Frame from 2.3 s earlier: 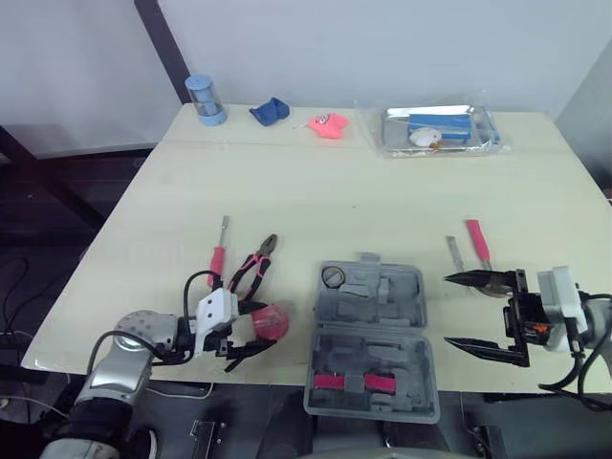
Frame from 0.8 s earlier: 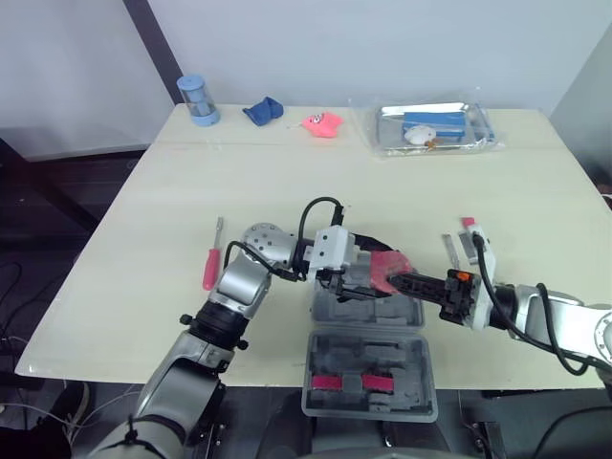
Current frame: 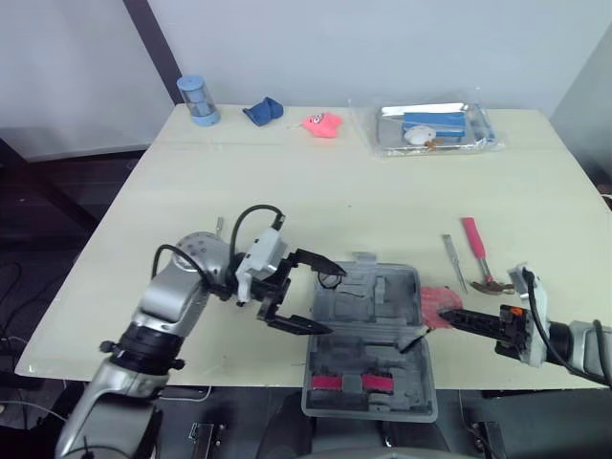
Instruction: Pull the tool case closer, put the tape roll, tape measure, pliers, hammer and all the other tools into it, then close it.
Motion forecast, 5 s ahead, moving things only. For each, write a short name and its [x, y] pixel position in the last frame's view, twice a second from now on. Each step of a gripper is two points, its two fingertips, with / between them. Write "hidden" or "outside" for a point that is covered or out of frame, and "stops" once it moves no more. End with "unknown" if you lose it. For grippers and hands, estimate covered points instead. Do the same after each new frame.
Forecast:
pink tape measure: [441, 307] [453, 327] [458, 332] [461, 333] [461, 333] [458, 330] [448, 314] [438, 298] [427, 286] [417, 284] [406, 283]
left gripper: [347, 274]/[333, 331] [329, 290]/[309, 355] [324, 294]/[304, 361] [319, 294]/[299, 361] [313, 294]/[294, 362] [306, 293]/[290, 362] [299, 286]/[288, 351] [291, 278]/[286, 340] [284, 272]/[284, 331] [281, 272]/[283, 329] [277, 271]/[282, 328]
right gripper: [438, 311]/[440, 316] [452, 331]/[453, 335] [459, 339]/[461, 344] [463, 335]/[464, 350] [463, 321]/[460, 352] [460, 309]/[455, 351] [448, 294]/[446, 334] [436, 279]/[437, 318] [424, 268]/[428, 305] [413, 269]/[418, 302] [402, 269]/[407, 299]

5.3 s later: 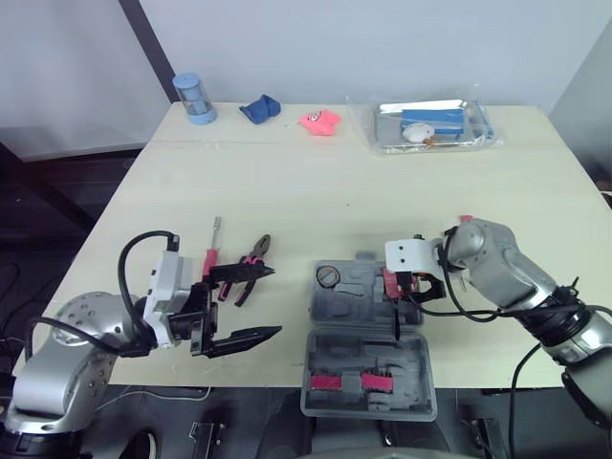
left gripper: [275, 271]/[282, 327] [277, 271]/[284, 327] [278, 271]/[285, 327] [278, 267]/[286, 324] [276, 270]/[286, 324] [235, 274]/[255, 314] [179, 300]/[208, 320] [163, 313]/[196, 327] [202, 267]/[237, 277] [221, 267]/[252, 273] [241, 268]/[266, 268]
right gripper: [396, 270]/[401, 297] [396, 265]/[395, 290] [396, 261]/[390, 282] [396, 269]/[392, 290] [395, 271]/[392, 292] [447, 269]/[435, 286] [545, 316]/[519, 330] [577, 329]/[537, 342] [507, 273]/[477, 304] [477, 270]/[456, 311] [447, 267]/[435, 318]

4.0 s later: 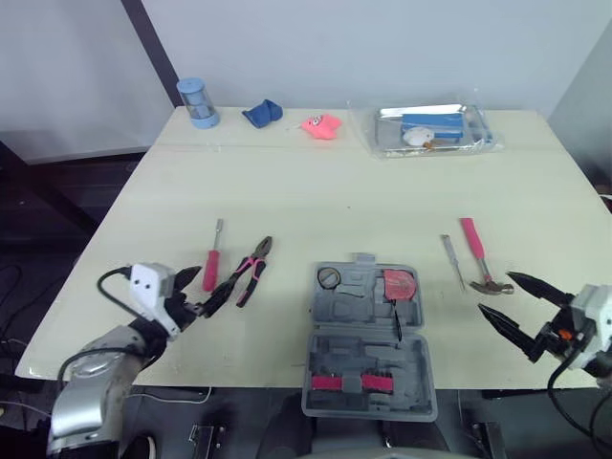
pink and black pliers: [248, 272] [248, 272] [248, 272] [249, 270] [248, 268] [292, 270] [336, 272] [380, 273] [380, 281] [380, 288] [376, 296]
left gripper: [202, 267]/[237, 277] [221, 267]/[252, 273] [241, 268]/[266, 268] [244, 263]/[265, 268] [245, 258]/[264, 266] [293, 259]/[306, 273] [342, 261]/[348, 281] [390, 262]/[390, 288] [354, 268]/[351, 303] [318, 273]/[312, 319] [277, 275]/[270, 329]
right gripper: [507, 273]/[477, 304] [477, 270]/[456, 311] [447, 267]/[435, 318] [444, 266]/[432, 319] [442, 263]/[430, 317] [426, 266]/[418, 306] [409, 269]/[406, 296] [393, 272]/[394, 286] [395, 278]/[396, 290] [397, 284]/[398, 295] [392, 292]/[393, 301]

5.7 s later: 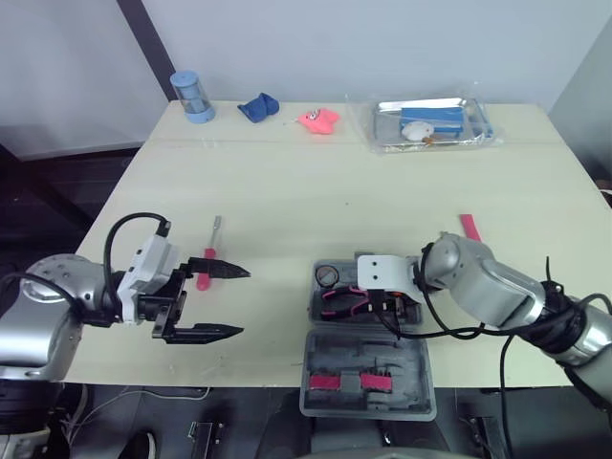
left gripper: [251, 274]/[244, 329] [250, 274]/[243, 329] [250, 274]/[243, 329] [253, 276]/[246, 331] [254, 276]/[247, 332] [255, 277]/[249, 332] [259, 281]/[256, 335] [221, 289]/[235, 328] [156, 308]/[184, 328] [178, 312]/[199, 332] [252, 318]/[256, 331]
right gripper: [375, 299]/[376, 308] [371, 301]/[372, 310] [362, 299]/[364, 306] [353, 293]/[355, 297] [353, 291]/[354, 295] [356, 292]/[357, 296] [369, 289]/[370, 292] [459, 302]/[454, 307] [558, 319]/[533, 332] [543, 321]/[517, 340] [466, 323]/[459, 336]

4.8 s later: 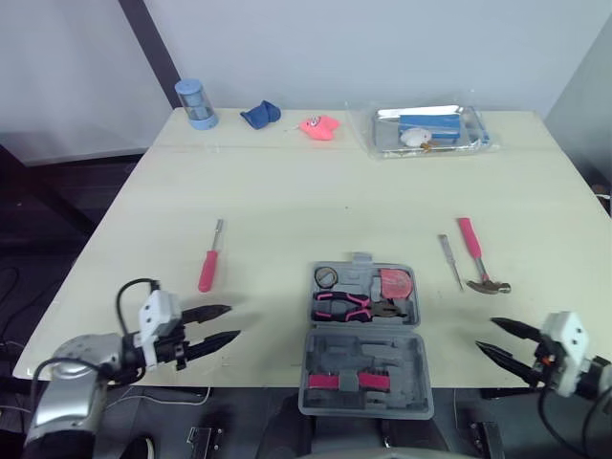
pink tape measure: [395, 283] [395, 283] [395, 283] [395, 283] [396, 282] [396, 282] [397, 279] [396, 270] [395, 260] [393, 254] [392, 251]
pink and black pliers: [356, 307] [356, 307] [356, 307] [356, 307] [356, 306] [356, 306] [357, 303] [356, 292] [355, 281] [354, 274] [354, 273]
grey tool case: [365, 341] [365, 341] [365, 341] [365, 341] [365, 340] [365, 339] [365, 336] [364, 323] [362, 311] [361, 302] [361, 299]
left gripper: [232, 308]/[241, 331] [273, 329]/[273, 333] [287, 332]/[287, 335] [299, 328]/[299, 330] [305, 326]/[305, 329] [311, 324]/[311, 327] [317, 320]/[317, 323] [317, 308]/[317, 310] [317, 295]/[317, 298] [317, 287]/[317, 290] [317, 286]/[317, 289]
right gripper: [490, 318]/[475, 341] [437, 328]/[437, 330] [416, 330]/[416, 333] [412, 330]/[412, 333] [412, 329]/[412, 332] [411, 328]/[411, 331] [411, 325]/[411, 328] [408, 314]/[408, 317] [406, 303]/[406, 306] [404, 295]/[404, 298] [404, 292]/[404, 295]

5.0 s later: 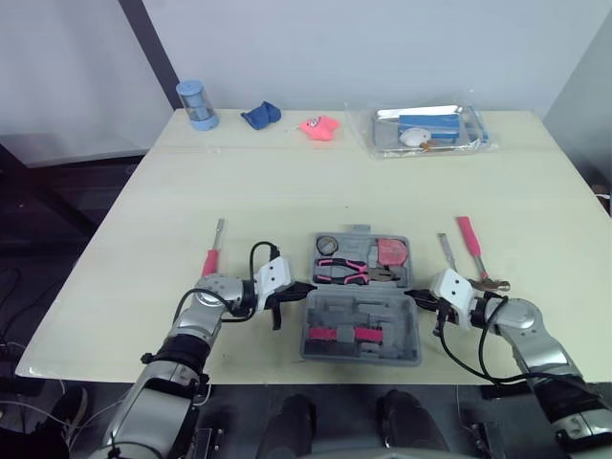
pink tape measure: [392, 251] [390, 249] [386, 249] [383, 249] [379, 249] [378, 250] [381, 251] stops
pink and black pliers: [354, 273] [352, 270] [349, 270] [345, 270] [342, 271] [342, 272] [345, 273] stops
left gripper: [317, 286]/[317, 289] [316, 285]/[316, 288] [313, 285]/[313, 288] [309, 286]/[309, 289] [306, 287]/[306, 290] [303, 291]/[303, 294] [285, 294]/[285, 298] [219, 299]/[235, 305] [162, 304]/[199, 315] [179, 286]/[213, 302] [216, 264]/[240, 293]
right gripper: [404, 292]/[404, 295] [402, 288]/[402, 291] [399, 287]/[399, 290] [395, 287]/[395, 290] [392, 287]/[392, 290] [397, 289]/[397, 292] [422, 295]/[422, 298] [495, 308]/[486, 314] [556, 318]/[532, 328] [546, 300]/[515, 314] [515, 279]/[481, 295]

